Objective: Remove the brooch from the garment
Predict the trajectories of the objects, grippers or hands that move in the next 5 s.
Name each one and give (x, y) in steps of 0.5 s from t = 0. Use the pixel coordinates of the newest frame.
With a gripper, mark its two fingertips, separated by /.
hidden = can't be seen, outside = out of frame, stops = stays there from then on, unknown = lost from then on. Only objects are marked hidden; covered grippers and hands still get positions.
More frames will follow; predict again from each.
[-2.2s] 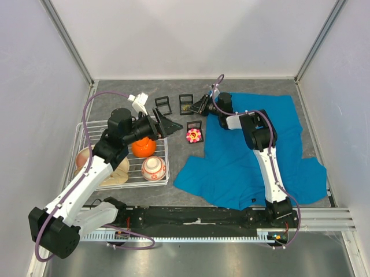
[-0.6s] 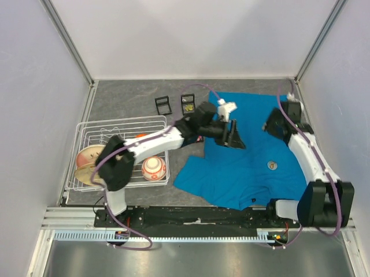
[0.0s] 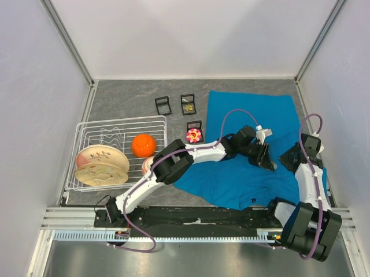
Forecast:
round silver brooch: (272, 166) (272, 165) (272, 165) (272, 164) hidden hidden hidden hidden hidden (267, 154) (267, 155)
robot's left gripper: (270, 169)/(273, 170) (271, 167)/(272, 167) (270, 164)/(270, 164) (270, 165)/(272, 165) (267, 163)/(272, 163) (264, 161)/(268, 163) (262, 160)/(267, 163) (264, 160)/(267, 162) (263, 158)/(265, 159) stops
robot's right gripper: (281, 159)/(283, 162) (276, 162)/(279, 166) (273, 161)/(278, 167) (271, 155)/(275, 162) (268, 153)/(273, 159) (265, 154)/(269, 159) (264, 152)/(267, 157) (264, 150)/(268, 155) (264, 149)/(268, 155) (268, 150)/(272, 155) (272, 157)/(273, 157)

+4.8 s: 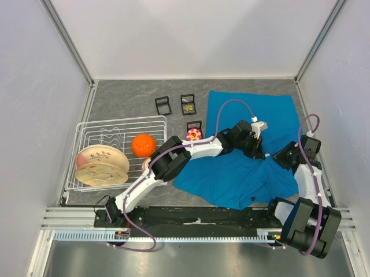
round silver brooch: (267, 155) (267, 155) (266, 156) (265, 157) (265, 158) (267, 160) (273, 162) (275, 165) stops
robot's left gripper: (264, 158)/(264, 158) (265, 159)/(265, 159) (265, 159)/(265, 159) (262, 161)/(264, 161) (250, 148)/(254, 149) (252, 149)/(255, 150) (252, 149)/(255, 150) (251, 155)/(253, 155) (244, 152)/(246, 151) (240, 152)/(242, 151) (240, 151)/(242, 151)
robot's right gripper: (272, 156)/(274, 158) (271, 158)/(272, 159) (272, 161)/(273, 162) (274, 160)/(276, 163) (261, 148)/(270, 153) (264, 155)/(268, 157) (270, 157)/(270, 157) (279, 172)/(280, 173) (270, 161)/(276, 168) (267, 160)/(275, 164) (268, 163)/(278, 167)

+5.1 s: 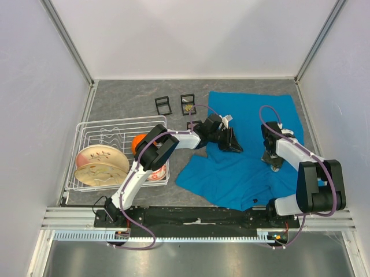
round silver brooch: (275, 167) (276, 166) (271, 162) (264, 160) stops
robot's left gripper: (240, 151)/(242, 151) (240, 151)/(242, 151) (242, 151)/(245, 150) (255, 149)/(256, 149) (258, 160)/(258, 160) stops
robot's right gripper: (270, 164)/(277, 167) (278, 163)/(279, 164) (274, 160)/(274, 160) (268, 157)/(268, 157) (267, 163)/(269, 166) (265, 160)/(270, 166) (265, 161)/(268, 165) (266, 158)/(270, 163) (265, 160)/(268, 163) (266, 160)/(266, 160) (264, 156)/(269, 162)

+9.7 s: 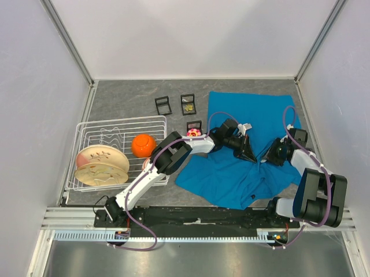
robot's left gripper: (256, 162)/(256, 162) (256, 162)/(256, 162) (258, 160)/(258, 160) (260, 158)/(260, 158) (260, 158)/(260, 158) (261, 158)/(261, 158) (264, 157)/(264, 157) (260, 157)/(262, 157) stops

